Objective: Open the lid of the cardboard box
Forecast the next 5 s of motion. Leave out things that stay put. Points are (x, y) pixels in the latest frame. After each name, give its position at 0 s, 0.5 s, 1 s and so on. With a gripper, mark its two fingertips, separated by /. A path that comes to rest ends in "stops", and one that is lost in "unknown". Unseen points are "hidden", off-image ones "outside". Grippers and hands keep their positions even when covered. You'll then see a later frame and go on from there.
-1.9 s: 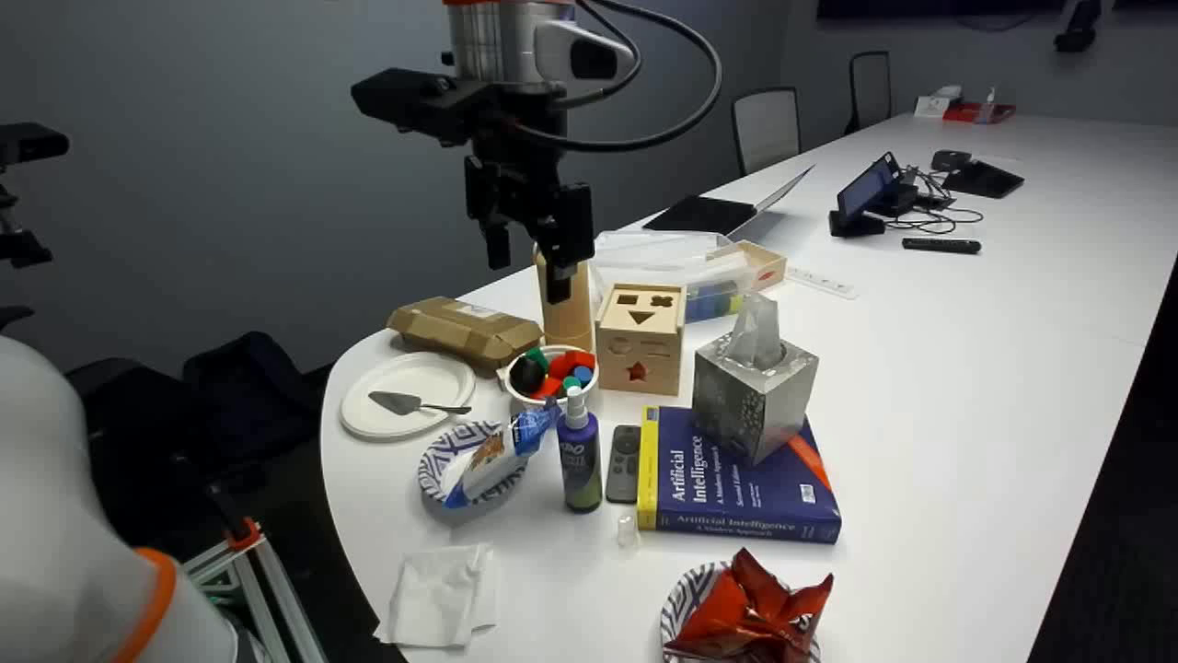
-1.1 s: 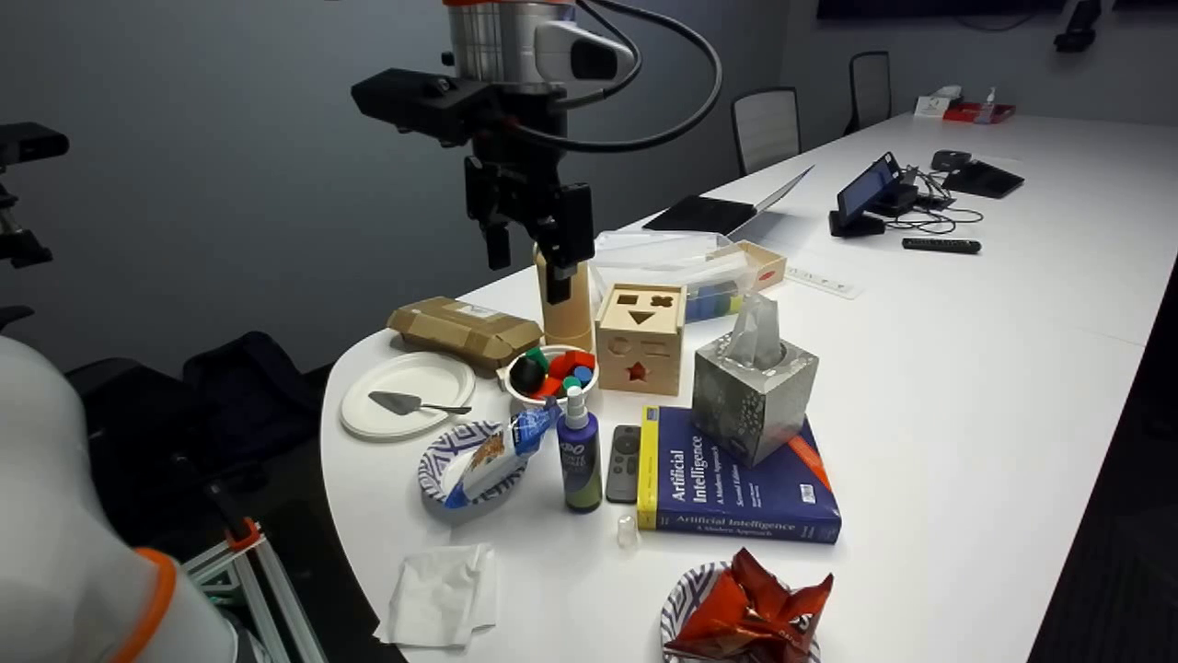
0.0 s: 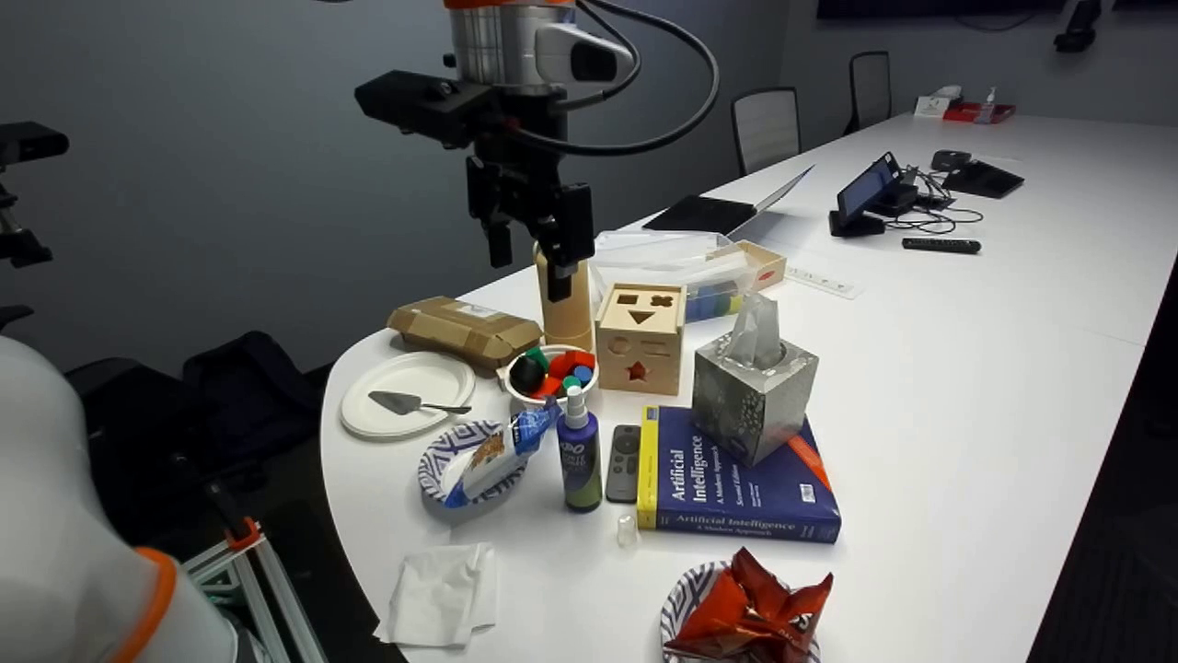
gripper: (560, 300)/(505, 270) (511, 292)/(474, 261) (467, 302)/(446, 267) (481, 322)/(470, 285) (476, 336)/(468, 300) (451, 347)/(450, 311) (460, 353)/(463, 316) (465, 364)/(469, 326) (467, 367)/(471, 329) (480, 365)/(484, 328) (485, 364)/(487, 327)

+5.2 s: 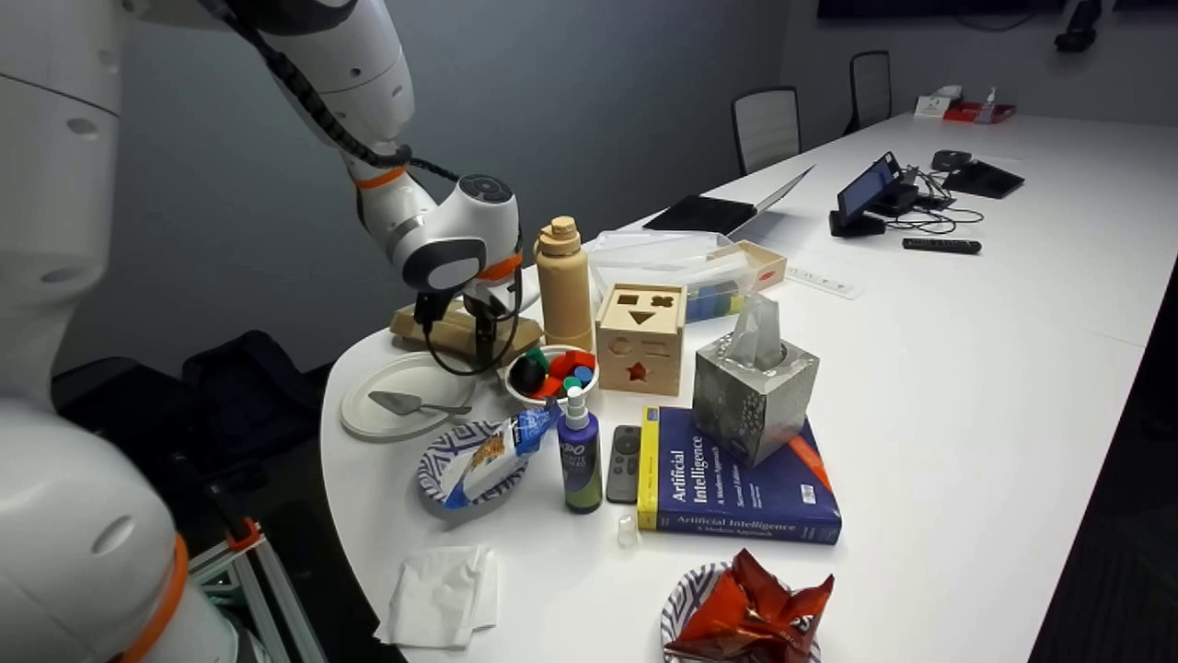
brown cardboard box: (466, 331) (463, 330) (459, 328) (456, 326) (455, 324) (455, 321) (456, 314) (459, 310) (461, 307) (460, 313) (456, 326)
white paper plate: (407, 396) (407, 396) (407, 396) (407, 396) (407, 396) (407, 396) (407, 396) (407, 396) (407, 396) (400, 407) (389, 426)
gripper: (485, 363)/(487, 328) (481, 344)/(481, 322) (479, 333)/(479, 314) (482, 325)/(481, 299) (488, 323)/(482, 289) (487, 314)/(479, 281) (487, 294)/(474, 263) (493, 287)/(475, 262) (508, 279)/(488, 258) (512, 294)/(493, 276) (514, 311)/(496, 297)

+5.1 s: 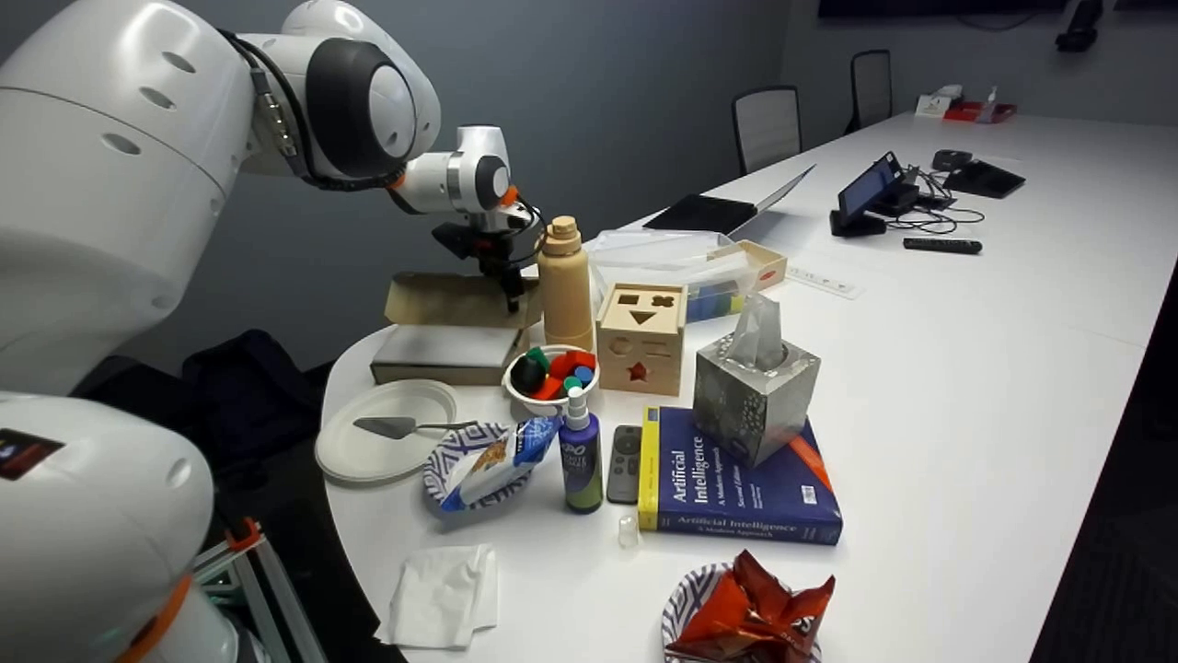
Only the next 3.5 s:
gripper: (515, 311)/(497, 296) (516, 318)/(497, 305) (517, 323)/(497, 311) (513, 312)/(493, 299) (505, 287)/(485, 272) (491, 267)/(473, 250) (482, 251)/(468, 234) (479, 257)/(470, 241)

